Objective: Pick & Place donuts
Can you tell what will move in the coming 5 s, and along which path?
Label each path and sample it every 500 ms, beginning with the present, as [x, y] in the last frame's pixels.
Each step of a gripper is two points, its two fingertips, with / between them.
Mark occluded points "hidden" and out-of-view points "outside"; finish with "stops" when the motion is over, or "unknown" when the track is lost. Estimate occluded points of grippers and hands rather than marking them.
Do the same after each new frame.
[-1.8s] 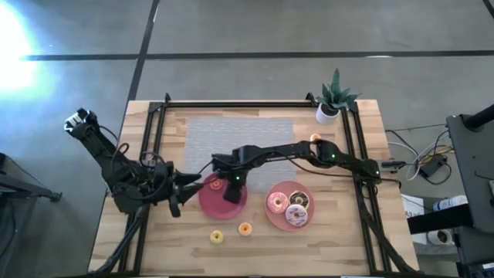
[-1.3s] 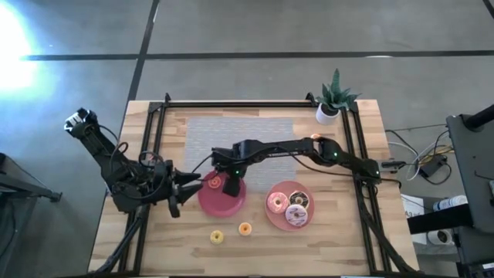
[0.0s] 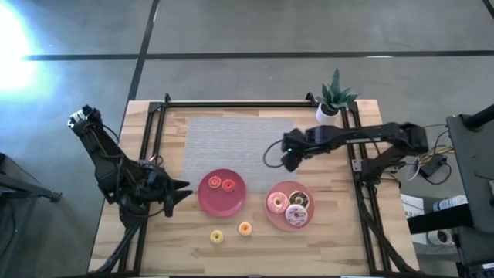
small white donut: hidden hidden hidden hidden hidden hidden [260, 128] [245, 152] [225, 171] [214, 173] [213, 173]
robot's left gripper: [189, 185]/[192, 191] [190, 183]/[193, 188] [190, 181]/[193, 187] [190, 181]/[193, 186] [190, 181]/[193, 186] [190, 181]/[193, 186] [190, 175]/[194, 178] [201, 174]/[201, 173] [207, 166]/[203, 169] [207, 169]/[202, 174] [210, 167]/[205, 172]
robot's right gripper: [293, 155]/[299, 150] [312, 143]/[319, 140] [308, 145]/[314, 142] [306, 139]/[311, 136] [305, 141]/[309, 137] [303, 137]/[303, 137] [265, 115]/[265, 115] [250, 154]/[250, 154] [221, 174]/[221, 174] [216, 170]/[216, 170] [215, 170]/[215, 170]

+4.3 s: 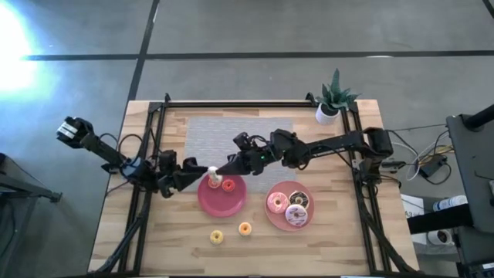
small white donut: [214, 174] [214, 173] [213, 172] [213, 172] [216, 172] [212, 185] [210, 193] [212, 198] stops
robot's left gripper: [206, 169]/[201, 173] [209, 167]/[204, 171] [214, 169]/[210, 174] [214, 171]/[211, 174] [216, 171]/[216, 171] [215, 187]/[215, 187] [209, 195]/[209, 195] [209, 197]/[213, 198] [208, 195]/[211, 198] [209, 226]/[212, 229] [212, 233]/[216, 237]
robot's right gripper: [217, 171]/[217, 171] [215, 170]/[215, 170] [215, 169]/[215, 169] [215, 169]/[215, 169] [217, 169]/[216, 168] [232, 168]/[235, 165] [235, 163]/[237, 160] [236, 165]/[239, 161] [243, 173]/[246, 167] [250, 182]/[253, 177] [252, 194]/[256, 188]

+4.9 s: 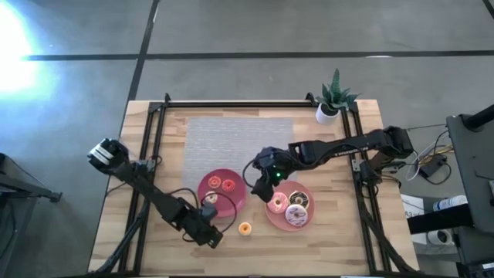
small yellow donut: [217, 237] [218, 237] [219, 236] [221, 230] [226, 205] hidden [222, 206] stops
robot's left gripper: [213, 233]/[217, 237] [211, 232]/[216, 236] [218, 238]/[221, 241] [221, 234]/[221, 234] [223, 202]/[223, 202] [220, 204]/[220, 205] [219, 202]/[223, 207] [213, 201]/[216, 205] [210, 197]/[213, 201] stops
robot's right gripper: [252, 193]/[255, 187] [252, 194]/[255, 188] [253, 194]/[256, 188] [254, 194]/[257, 188] [260, 182]/[263, 176] [264, 185]/[267, 178] [266, 188]/[270, 181] [257, 209]/[260, 202] [252, 239]/[251, 230] [250, 244]/[245, 235] [250, 239]/[246, 230]

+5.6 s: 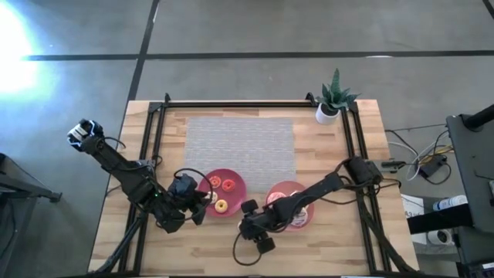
small blue donut with orange underside: [244, 226] hidden [233, 182] [239, 158] [237, 150] [237, 147] [236, 144] [236, 144] [236, 144] [237, 144] [232, 146]
robot's left gripper: [208, 195]/[211, 200] [208, 195]/[211, 199] [211, 190]/[214, 196] [223, 178]/[227, 184] [226, 157]/[231, 163] [227, 153]/[234, 161] [227, 144]/[236, 153] [228, 141]/[237, 148] [233, 142]/[238, 147] [235, 144]/[235, 144] [230, 146]/[230, 146]
robot's right gripper: [248, 236]/[245, 228] [247, 230]/[246, 230] [232, 189]/[232, 189] [239, 155]/[239, 155] [239, 146]/[239, 146] [238, 145]/[238, 146] [237, 143]/[237, 143] [237, 142]/[237, 142] [237, 142]/[237, 142] [238, 142]/[238, 143] [241, 144]/[241, 149]

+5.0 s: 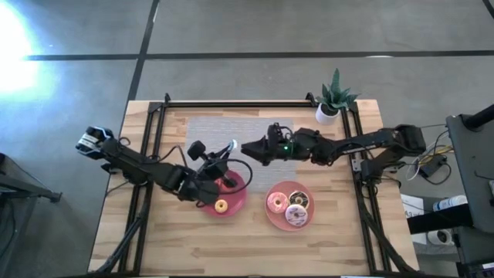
small blue donut with orange underside: [232, 146] [234, 185] hidden hidden hidden [234, 198] stops
robot's left gripper: [230, 146]/[230, 146] [231, 185]/[231, 185] [230, 195]/[230, 196] [231, 192]/[231, 192] [230, 195]/[231, 200] [223, 194]/[224, 200] [208, 182]/[210, 187] [217, 178]/[217, 182] [209, 175]/[209, 178] [202, 171]/[201, 175] [198, 170]/[197, 174]
robot's right gripper: [241, 144]/[241, 149] [270, 146]/[274, 147] [277, 142]/[281, 142] [276, 144]/[281, 144] [277, 144]/[281, 145] [277, 146]/[281, 145] [285, 160]/[286, 154] [301, 157]/[303, 152] [315, 157]/[315, 151] stops

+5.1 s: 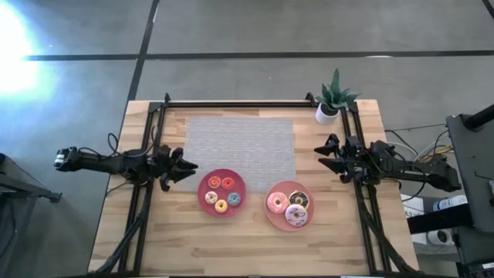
robot's left gripper: [198, 169]/[197, 173] [198, 169]/[197, 173] [195, 162]/[193, 166] [193, 154]/[192, 157] [193, 154]/[192, 157] [194, 156]/[193, 160] [195, 159]/[195, 165] stops
robot's right gripper: [318, 159]/[314, 150] [325, 159]/[320, 150] [327, 159]/[322, 149] [326, 159]/[321, 150] [325, 159]/[320, 150] [325, 159]/[320, 150] [325, 159]/[320, 150] [325, 159]/[320, 150] [325, 159]/[320, 150] [323, 161]/[319, 151] [316, 179]/[313, 168]

